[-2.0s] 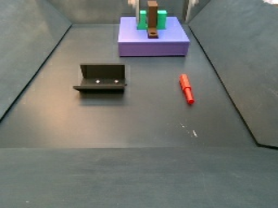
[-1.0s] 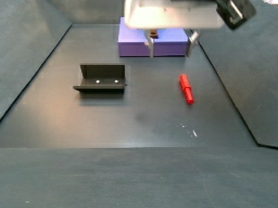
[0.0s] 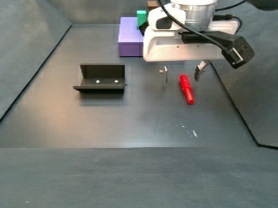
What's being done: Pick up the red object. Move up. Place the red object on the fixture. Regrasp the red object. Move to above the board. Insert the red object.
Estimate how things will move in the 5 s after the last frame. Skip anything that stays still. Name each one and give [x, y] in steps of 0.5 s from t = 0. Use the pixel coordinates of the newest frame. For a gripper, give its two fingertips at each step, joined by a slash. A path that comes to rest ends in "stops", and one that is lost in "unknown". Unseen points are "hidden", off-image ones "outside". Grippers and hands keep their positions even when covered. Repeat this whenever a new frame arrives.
red stepped peg: [186, 89] [186, 89] [185, 88] [183, 86] [184, 80] [186, 73] [186, 71] [174, 72] [155, 63] [136, 58] [117, 50]
gripper: [164, 80]/[194, 79] [166, 82]/[195, 81] [174, 81]/[187, 81] [173, 80]/[185, 80] [171, 80]/[184, 80] [172, 71]/[185, 70] [174, 65]/[188, 65] [162, 66]/[176, 66] [145, 55]/[159, 55] [126, 47]/[140, 48] [109, 37]/[124, 40]

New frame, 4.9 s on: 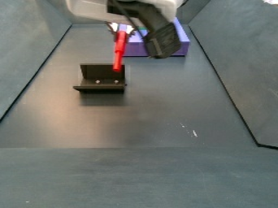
red stepped peg: [119, 50] [108, 50] [105, 57] [102, 64] [101, 66] stops
gripper: [113, 38]/[128, 41] [100, 36]/[115, 38] [95, 48]/[110, 50] [92, 55]/[107, 57] [92, 54]/[107, 56] [93, 56]/[107, 57] [79, 50]/[111, 53] [75, 33]/[111, 34] [74, 31]/[110, 30] [74, 31]/[110, 31] [73, 32]/[108, 34]

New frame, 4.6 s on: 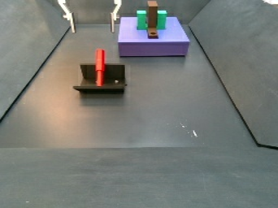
gripper: [74, 31]/[110, 31] [74, 31]/[109, 33] [82, 31]/[116, 31] [79, 44]/[112, 45] [79, 56]/[111, 56] [82, 67]/[113, 66] [82, 63]/[113, 63] [92, 61]/[106, 61] [93, 60]/[107, 60] [97, 60]/[111, 59] [97, 59]/[111, 59]

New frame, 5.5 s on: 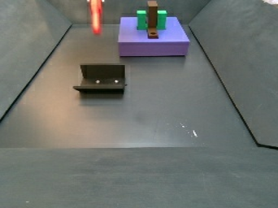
red stepped peg: [96, 13] hidden hidden hidden hidden hidden hidden [146, 10] [152, 13] [155, 11] [154, 13]
gripper: outside outside outside outside outside outside outside outside [146, 2]/[157, 3] outside/[160, 1] [149, 2]/[161, 4]

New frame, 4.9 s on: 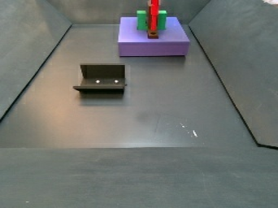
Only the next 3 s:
red stepped peg: [154, 13] [155, 15] [155, 16] [155, 18] [155, 22] [155, 25] [154, 27]
gripper: [149, 2]/[160, 3] [150, 5]/[162, 7] [149, 6]/[161, 8] [149, 9]/[160, 11] [149, 13]/[160, 15] [150, 16]/[161, 19] [147, 18]/[158, 20]

